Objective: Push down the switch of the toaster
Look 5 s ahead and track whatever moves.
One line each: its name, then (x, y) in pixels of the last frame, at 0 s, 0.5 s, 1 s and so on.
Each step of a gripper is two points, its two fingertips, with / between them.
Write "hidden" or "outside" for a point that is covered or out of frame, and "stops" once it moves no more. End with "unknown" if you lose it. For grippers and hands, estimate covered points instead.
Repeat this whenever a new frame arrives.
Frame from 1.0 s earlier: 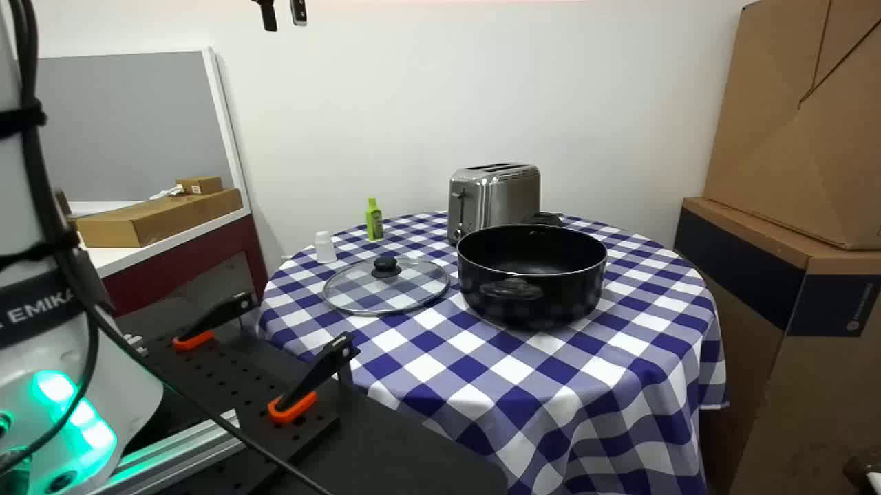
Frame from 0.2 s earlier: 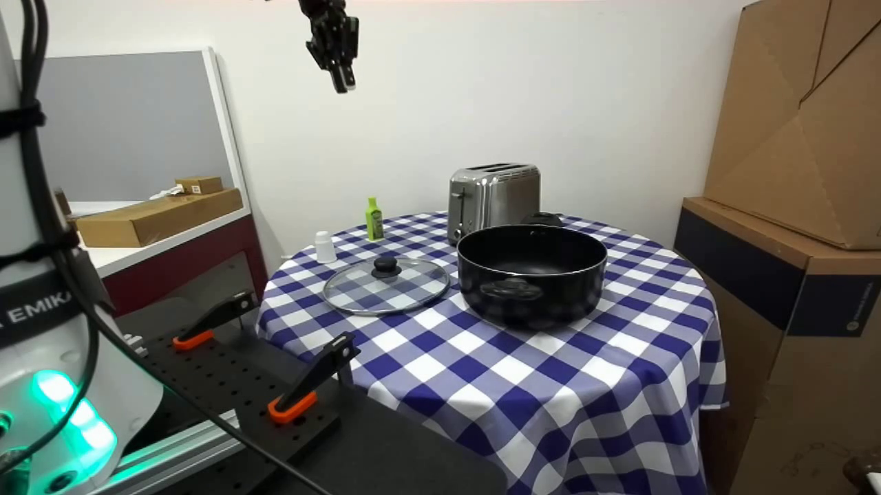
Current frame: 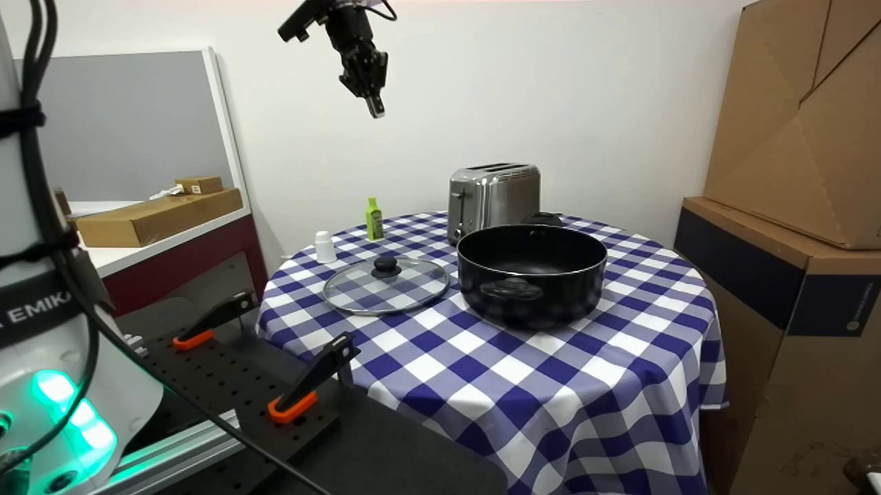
toaster lever: (456, 194) (456, 194) (456, 194) (456, 194) (456, 194) (456, 199) (456, 211) (456, 219) stops
gripper: (382, 116)/(381, 117) (426, 157)/(426, 157) (439, 170)/(438, 170) (451, 176)/(451, 176) (456, 185)/(456, 185) (455, 195)/(455, 195) (452, 208)/(452, 208) (452, 217)/(452, 217) (453, 218)/(452, 218) (444, 215)/(443, 215) (400, 180)/(400, 179)

